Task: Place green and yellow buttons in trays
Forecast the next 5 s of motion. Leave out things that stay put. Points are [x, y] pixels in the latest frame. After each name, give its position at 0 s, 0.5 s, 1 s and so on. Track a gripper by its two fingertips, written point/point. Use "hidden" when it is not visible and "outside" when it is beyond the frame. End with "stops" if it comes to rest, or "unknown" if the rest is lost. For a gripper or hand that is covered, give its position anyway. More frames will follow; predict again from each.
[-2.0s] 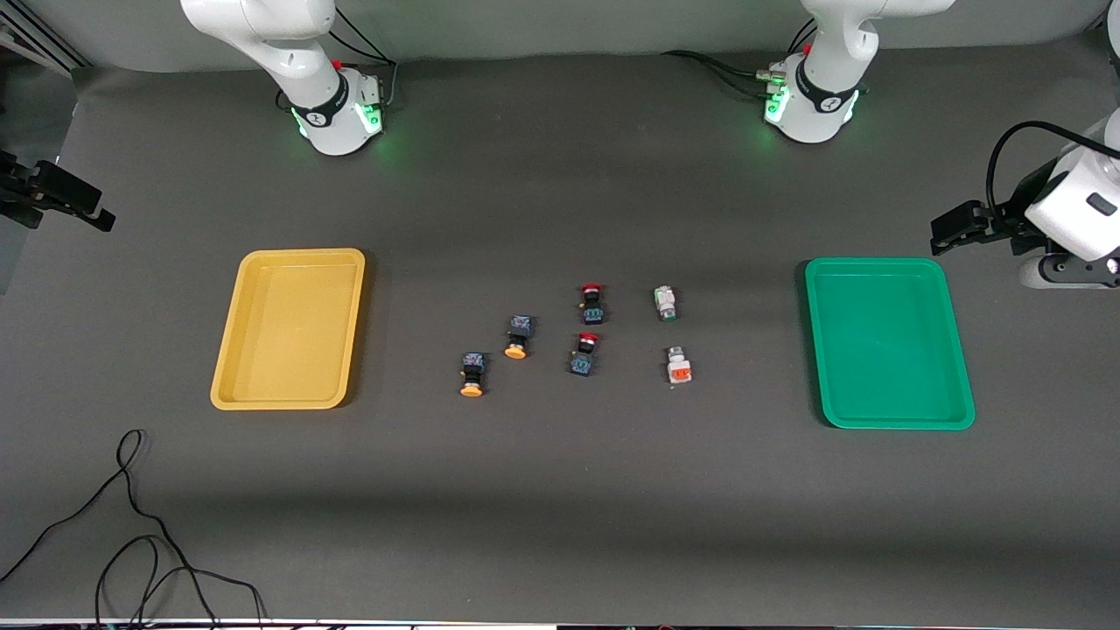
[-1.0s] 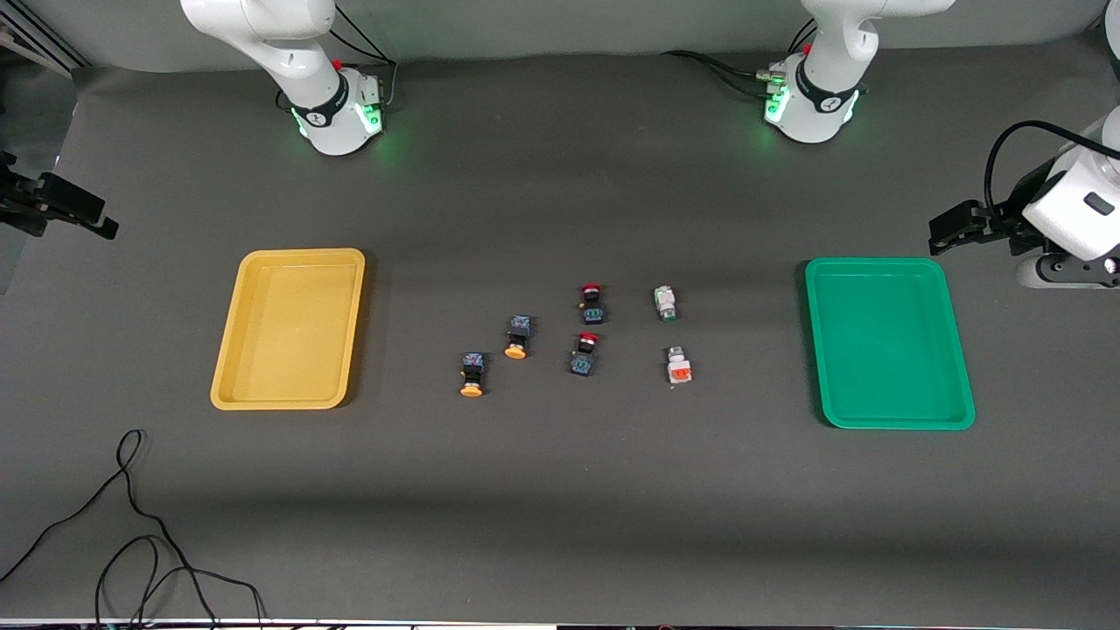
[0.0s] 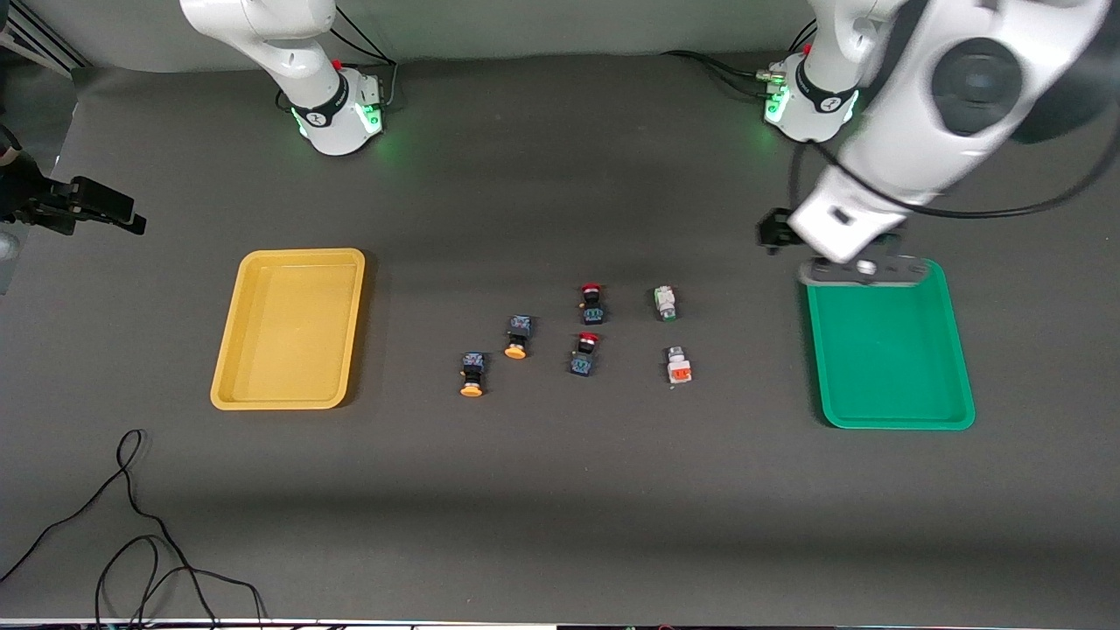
yellow button with black body: [473, 373] [473, 373] [473, 373] [473, 373] [473, 373] [473, 373] [473, 373] [473, 376] [470, 375] [368, 361] [270, 345]
green button with white body: [665, 303] [665, 303] [665, 303] hidden hidden hidden hidden hidden [903, 313] [902, 336] [861, 346]
robot's left gripper: [770, 249]/[835, 248] [671, 227]/[733, 223] [660, 248]/[716, 243] [642, 289]/[690, 285] [643, 299]/[687, 295] [650, 300]/[681, 297] [658, 310]/[674, 307] [711, 304]/[730, 301] [873, 301]/[893, 299] [881, 332]/[899, 331] [850, 343]/[871, 342]
robot's right gripper: [77, 229]/[142, 229] [116, 240]/[180, 235] [185, 252]/[248, 250] [262, 293]/[322, 296] [348, 328]/[403, 330] [415, 352]/[462, 358] [446, 360]/[491, 365] [452, 365]/[492, 369] [465, 366]/[484, 368] [353, 347]/[376, 346] [258, 338]/[279, 335]

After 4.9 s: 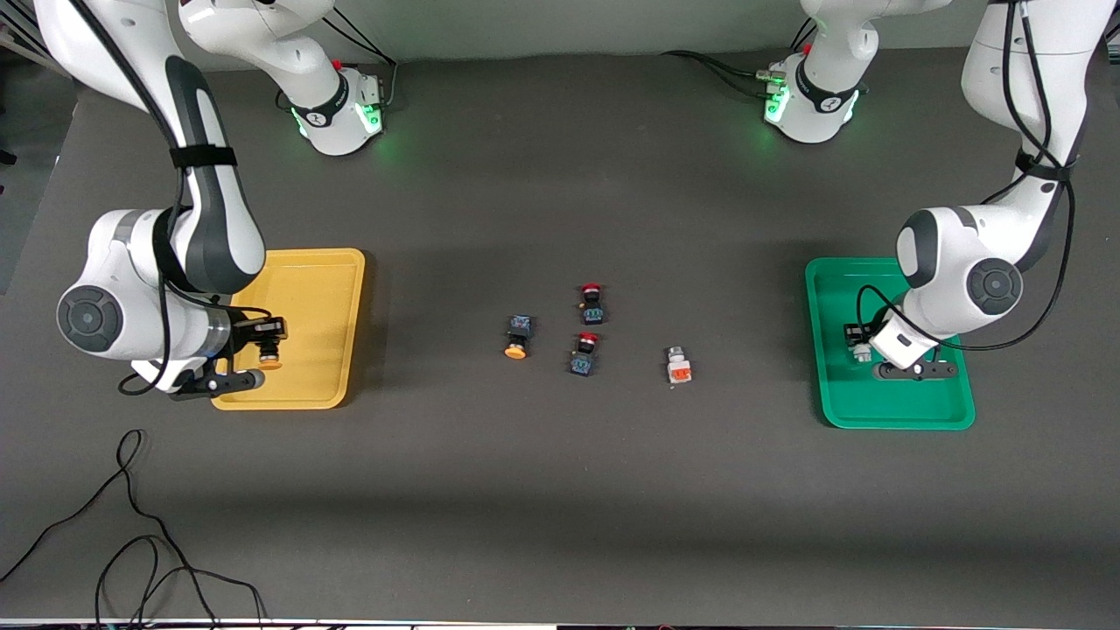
yellow button with black body: [268, 347] [287, 335] [302, 340] [306, 341] hidden [306, 341] [306, 341] [306, 341] [306, 341] hidden [306, 341]
yellow button with black body: [518, 336] [518, 336] [518, 336] [518, 336] [518, 336] [518, 336] [520, 338] [520, 342] [515, 348] [355, 314] [248, 322]
white and orange button: [679, 366] [679, 366] [679, 366] [679, 366] [679, 366] hidden hidden hidden hidden hidden [885, 341]
robot's left gripper: [850, 342]/[868, 341] [877, 338]/[929, 337] [893, 338]/[953, 335] [723, 332]/[780, 324] [669, 334]/[722, 326] [653, 352]/[698, 345] [658, 362]/[700, 355] [665, 362]/[693, 358] [669, 370]/[688, 366] [717, 350]/[740, 345] [866, 327]/[890, 323]
robot's right gripper: [261, 337]/[282, 334] [280, 330]/[298, 327] [290, 332]/[308, 329] [282, 334]/[324, 327] [345, 336]/[391, 336] [455, 348]/[501, 357] [496, 351]/[540, 359] [507, 346]/[545, 354] [495, 357]/[514, 361] [351, 335]/[374, 336] [250, 345]/[271, 341]

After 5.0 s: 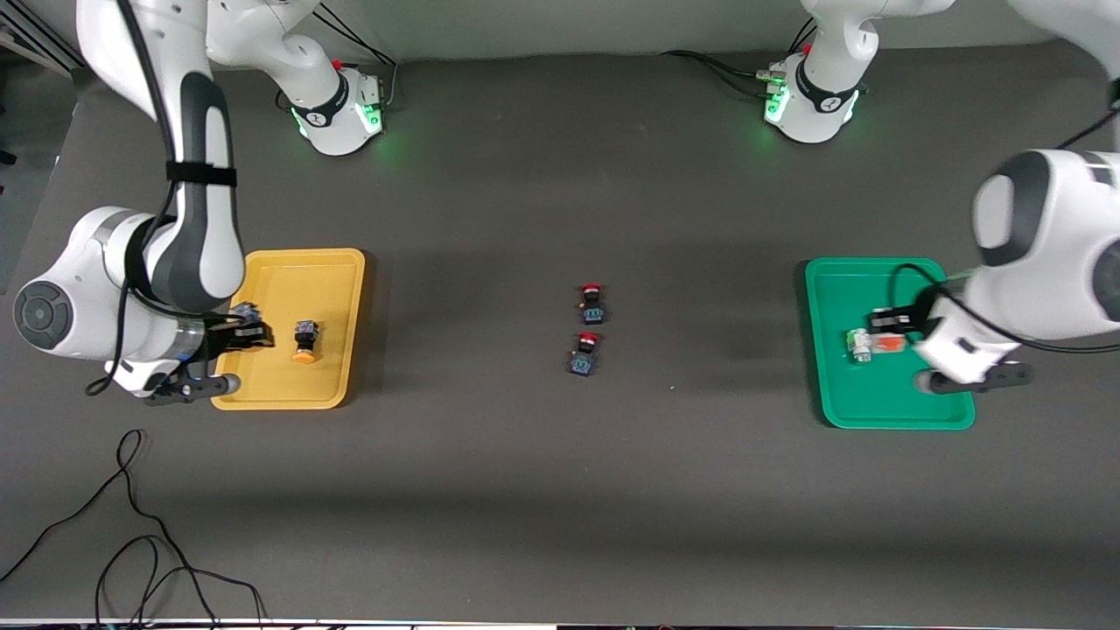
yellow button with black body: [245, 322] [255, 333] [264, 342] stops
white and orange button: [885, 341] [906, 342] [919, 343] [913, 342] stops
robot's left gripper: [870, 326]/[894, 323] [925, 335]/[948, 334] [908, 336]/[929, 336] [929, 332]/[982, 333] [983, 304]/[1045, 304] [972, 258]/[1041, 263] [935, 244]/[1008, 248] [942, 236]/[1016, 240] stops
robot's right gripper: [249, 345]/[270, 342] [242, 349]/[260, 345] [264, 358]/[282, 354] [259, 361]/[291, 354] [233, 363]/[274, 354] [162, 326]/[208, 321] [69, 259]/[130, 258] [65, 256]/[129, 257] [73, 249]/[137, 250] [67, 260]/[133, 261] [68, 246]/[133, 247]

